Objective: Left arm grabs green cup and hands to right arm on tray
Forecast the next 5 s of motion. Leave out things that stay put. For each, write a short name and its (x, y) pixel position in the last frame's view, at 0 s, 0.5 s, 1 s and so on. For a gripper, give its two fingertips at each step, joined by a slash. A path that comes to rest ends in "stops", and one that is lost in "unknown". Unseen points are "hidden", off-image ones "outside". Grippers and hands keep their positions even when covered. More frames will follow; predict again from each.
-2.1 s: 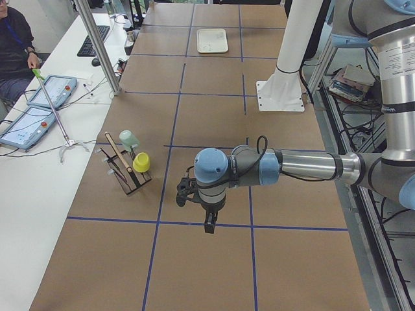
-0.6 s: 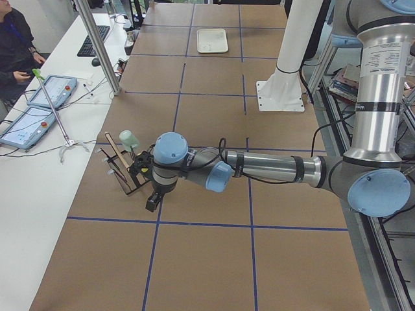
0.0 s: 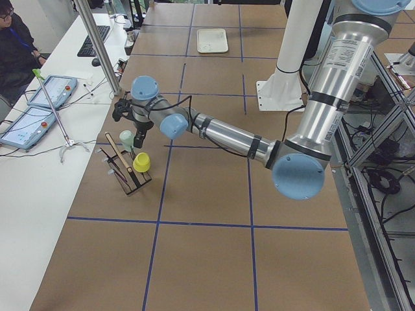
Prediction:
pale green cup: (129, 139) (129, 139) (129, 139) (129, 139) (129, 139) (128, 139) (128, 139) (129, 135) (138, 121) (149, 112) (162, 107)
robot's left gripper: (140, 146)/(147, 129) (133, 138)/(140, 124) (128, 143)/(135, 129) (124, 143)/(131, 130) (124, 143)/(131, 130) (125, 145)/(132, 132) (126, 145)/(132, 133) (122, 139)/(127, 130) (132, 121)/(137, 111) (146, 115)/(149, 105) (162, 113)/(162, 101)
robot's right gripper: (219, 7)/(216, 2) (219, 7)/(217, 2) (219, 7)/(216, 2) (219, 7)/(216, 2) (219, 7)/(216, 2) (219, 7)/(216, 2) (219, 7)/(216, 2) (219, 7)/(216, 2) (219, 7)/(216, 2) (216, 7)/(213, 2) (207, 14)/(206, 10)

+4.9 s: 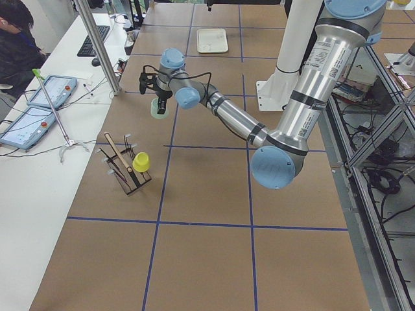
pale green cup: (160, 108) (176, 97) (193, 84) (210, 70) (219, 63) (223, 61) (227, 58) stops
robot's left gripper: (159, 113)/(160, 102) (176, 106)/(174, 93) (193, 89)/(190, 77) (210, 77)/(207, 65) (224, 71)/(223, 60) (228, 67)/(227, 56) (228, 67)/(226, 55) (228, 66)/(226, 55) (227, 66)/(225, 55) (229, 66)/(226, 55) (230, 66)/(228, 55)
robot's right gripper: (209, 13)/(208, 8) (202, 23)/(203, 23) (211, 38)/(211, 44) (223, 39)/(222, 51) (225, 37)/(225, 51) (222, 36)/(222, 52) (220, 38)/(221, 54) (221, 38)/(221, 54) (225, 42)/(226, 57) stops

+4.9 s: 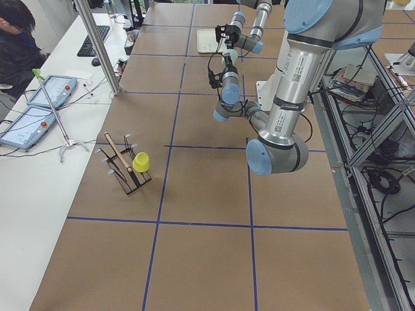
pale green cup: (230, 58) (230, 58) (230, 58) (229, 57) (227, 56) (222, 54) (215, 49) (208, 45) (204, 35) (206, 15) (207, 21)
robot's left gripper: (230, 66)/(228, 55) (230, 65)/(228, 54) (230, 65)/(228, 54) (230, 65)/(228, 54) (227, 69)/(224, 53) (208, 73)/(203, 57) (191, 98)/(186, 82) (188, 123)/(188, 110) (187, 153)/(193, 140) (190, 200)/(197, 180) (211, 224)/(214, 201)
robot's right gripper: (225, 44)/(226, 58) (225, 47)/(226, 56) (225, 49)/(225, 55) (225, 51)/(225, 54) (224, 52)/(224, 52) (220, 54)/(220, 54) (203, 65)/(203, 65) (203, 58)/(203, 57) (202, 39)/(202, 39) (205, 19)/(205, 19) (210, 17)/(210, 17)

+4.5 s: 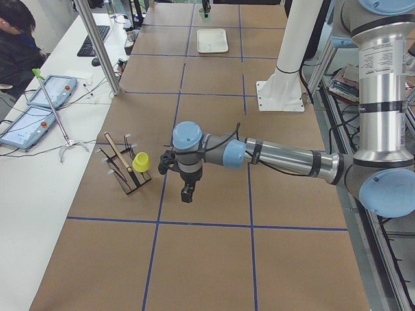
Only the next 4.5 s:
pale green cup: (206, 15) (207, 21) (208, 27) (208, 32) (209, 34) stops
robot's left gripper: (190, 200)/(197, 181) (211, 225)/(214, 201) (214, 227)/(216, 203) (214, 227)/(217, 203) (214, 227)/(216, 203) (214, 227)/(216, 203) (214, 227)/(216, 204) (214, 228)/(217, 205) (217, 229)/(218, 206) (218, 231)/(219, 207)
robot's right gripper: (206, 19)/(205, 19) (210, 17)/(210, 17) (207, 28)/(207, 27) (208, 35)/(208, 35) (209, 37)/(208, 34) (212, 30)/(211, 26) (214, 18)/(213, 13) (222, 4)/outside stops

